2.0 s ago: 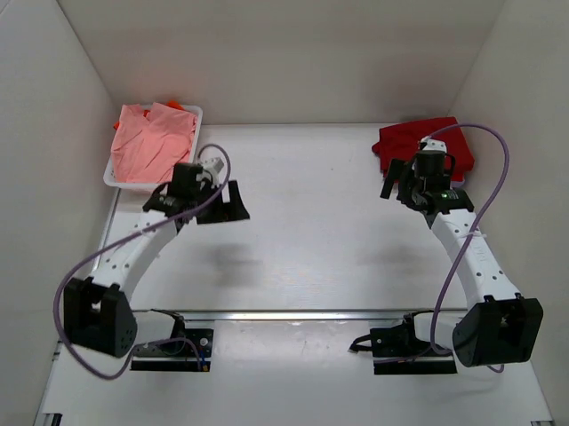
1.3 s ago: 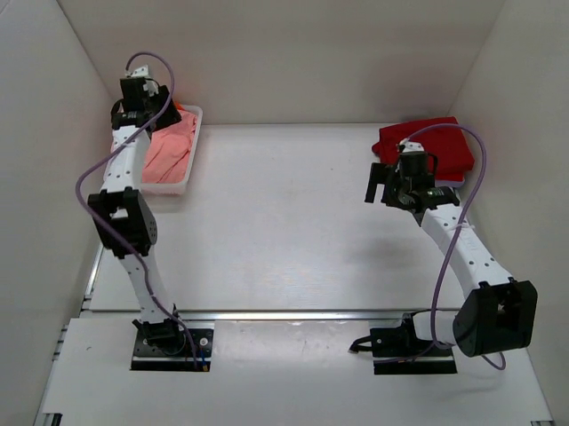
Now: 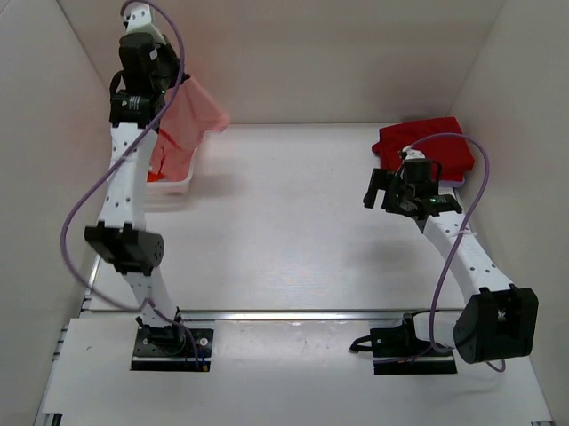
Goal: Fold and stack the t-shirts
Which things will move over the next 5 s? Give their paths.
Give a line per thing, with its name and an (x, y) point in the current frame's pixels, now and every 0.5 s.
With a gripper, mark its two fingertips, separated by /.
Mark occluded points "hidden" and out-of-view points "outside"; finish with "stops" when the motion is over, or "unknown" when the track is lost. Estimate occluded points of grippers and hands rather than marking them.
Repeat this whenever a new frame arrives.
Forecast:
pink t-shirt: (178, 124) (269, 183) (284, 229) (285, 231) (291, 227) (326, 186) (314, 194) (302, 201) (310, 208) (317, 214) (317, 214)
robot's left gripper: (181, 62)/(181, 62) (251, 96)/(251, 96) (255, 225)/(266, 224) (259, 268)/(276, 271) (279, 258)/(279, 258) (207, 142)/(207, 142) (198, 157)/(198, 157) (177, 154)/(177, 154) (218, 145)/(226, 144) (264, 226)/(275, 228) (287, 283)/(302, 286)
robot's right gripper: (364, 199)/(397, 205) (359, 208)/(390, 214) (347, 223)/(377, 228) (335, 240)/(358, 241) (351, 231)/(353, 231) (446, 159)/(449, 160) (475, 162)/(478, 163) (505, 170)/(508, 172) (440, 143)/(443, 144) (410, 195)/(413, 195) (407, 199)/(409, 199)

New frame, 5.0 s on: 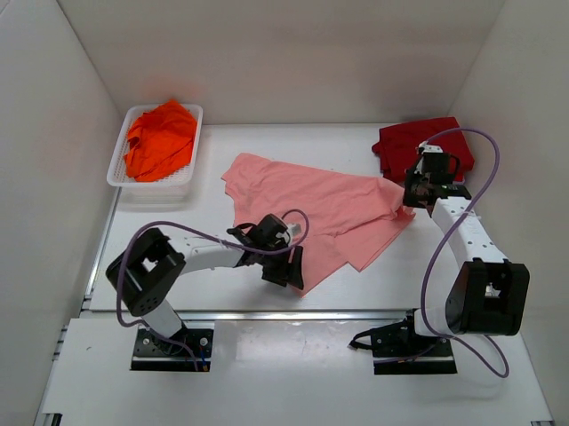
pink t-shirt: (317, 214) (317, 213) (329, 200) (317, 187) (288, 211) (301, 225) (289, 202) stops
robot's left gripper: (287, 284)/(302, 286) (305, 278)/(305, 278) (257, 175)/(257, 175) (184, 134)/(184, 134) (160, 63)/(160, 63) (232, 107)/(232, 107) (217, 156)/(228, 150) (210, 245)/(225, 241) (201, 252)/(218, 249) (213, 258)/(213, 258) (214, 241)/(214, 241)
robot's right gripper: (407, 199)/(409, 199) (406, 196)/(408, 196) (413, 182)/(415, 182) (476, 169)/(480, 170) (472, 132)/(475, 133) (398, 160)/(401, 160) (387, 156)/(413, 162) (388, 225)/(414, 234) (388, 237)/(414, 247) (388, 245)/(413, 254) (393, 253)/(395, 254)

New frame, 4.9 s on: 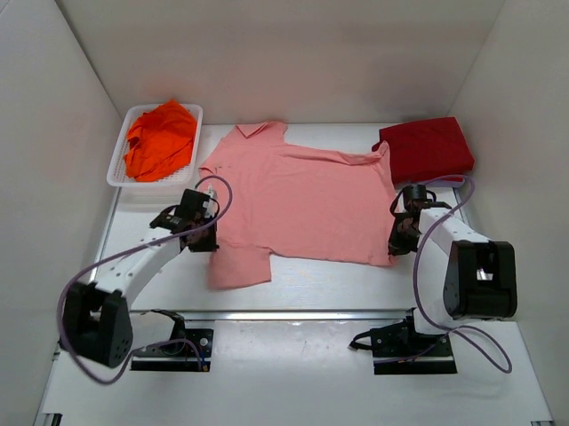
pink t-shirt: (288, 205) (291, 213) (291, 211) (290, 203) (290, 201) (290, 201) (290, 201) (291, 202) (294, 212) (294, 215) (291, 208)
robot's left gripper: (215, 248)/(215, 248) (205, 248)/(205, 248) (204, 232)/(204, 232) (211, 207)/(211, 207) (215, 204)/(215, 204) (214, 205)/(214, 205) (214, 205)/(214, 205) (211, 211)/(211, 211) (207, 242)/(207, 242) (205, 244)/(205, 244) (211, 219)/(211, 219)
robot's right gripper: (392, 253)/(394, 253) (402, 258)/(404, 259) (403, 254)/(406, 255) (392, 223)/(409, 230) (390, 224)/(408, 230) (391, 234)/(409, 241) (399, 239)/(401, 240) (400, 240)/(402, 241) (400, 271)/(402, 271) (405, 271)/(407, 272) (400, 251)/(402, 252)

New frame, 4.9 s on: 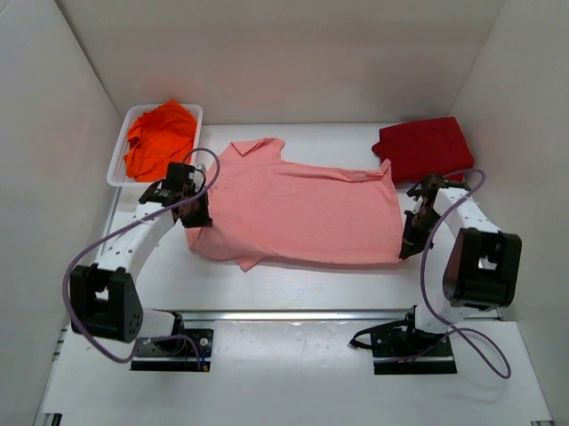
pink t-shirt: (291, 209) (290, 203) (290, 203) (290, 203) (290, 215) (290, 225) (291, 227) (291, 227) (291, 227) (289, 231) (289, 236)
robot's left gripper: (210, 224)/(210, 224) (211, 207)/(211, 207) (206, 201)/(215, 199) (220, 232)/(220, 232) (222, 245)/(222, 245) (216, 256)/(216, 256) (205, 249)/(207, 249) (202, 244)/(206, 244) (219, 217)/(224, 217) (220, 240)/(224, 240) (219, 251)/(223, 251)
robot's right gripper: (402, 257)/(404, 258) (395, 232)/(398, 234) (385, 213)/(416, 224) (374, 235)/(376, 236) (373, 245)/(375, 246) (376, 265)/(378, 265) (355, 257)/(357, 257) (325, 249)/(327, 249) (339, 221)/(341, 222) (343, 235)/(345, 236) (344, 242)/(346, 242)

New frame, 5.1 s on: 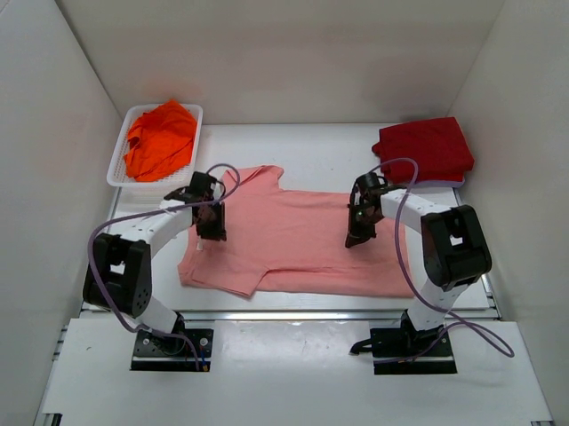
pink t-shirt: (290, 238) (290, 238) (290, 238) (290, 238) (290, 238) (290, 238) (290, 238) (290, 238) (291, 243) (294, 251) (294, 255)
robot's left gripper: (220, 238)/(224, 238) (228, 170)/(234, 170) (223, 167)/(234, 166) (228, 172)/(238, 171) (236, 175)/(236, 175) (238, 176)/(238, 176) (237, 176)/(237, 176) (234, 172)/(234, 172) (226, 189)/(226, 189) (220, 215)/(220, 215) (213, 229)/(213, 229)
robot's right gripper: (347, 244)/(349, 244) (354, 205)/(358, 206) (354, 207)/(358, 207) (370, 197)/(380, 201) (377, 193)/(397, 201) (386, 192)/(403, 200) (399, 196)/(401, 197) (401, 197)/(403, 198) (399, 216)/(401, 217) (409, 229)/(411, 230) (406, 237)/(408, 238)

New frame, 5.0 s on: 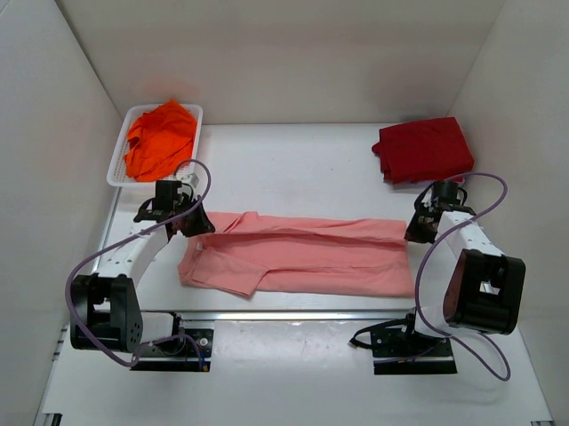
pink t-shirt: (294, 255) (294, 256) (294, 256) (294, 256) (294, 256) (294, 256) (294, 256) (294, 254) (296, 252) (311, 235) (290, 227)
robot's left gripper: (213, 228)/(213, 228) (210, 232)/(210, 232) (204, 241)/(210, 239) (209, 242)/(214, 240) (208, 244)/(213, 242) (207, 243)/(212, 242) (206, 245)/(212, 243) (207, 245)/(213, 244) (226, 266)/(228, 266) (250, 205)/(250, 205) (274, 166)/(274, 166)
robot's right gripper: (407, 237)/(409, 238) (406, 243)/(408, 244) (392, 244)/(421, 259) (360, 238)/(384, 241) (315, 260)/(325, 255) (292, 268)/(301, 259) (295, 265)/(296, 264) (294, 243)/(300, 238) (348, 226)/(350, 225) (357, 243)/(359, 243) (297, 261)/(299, 261)

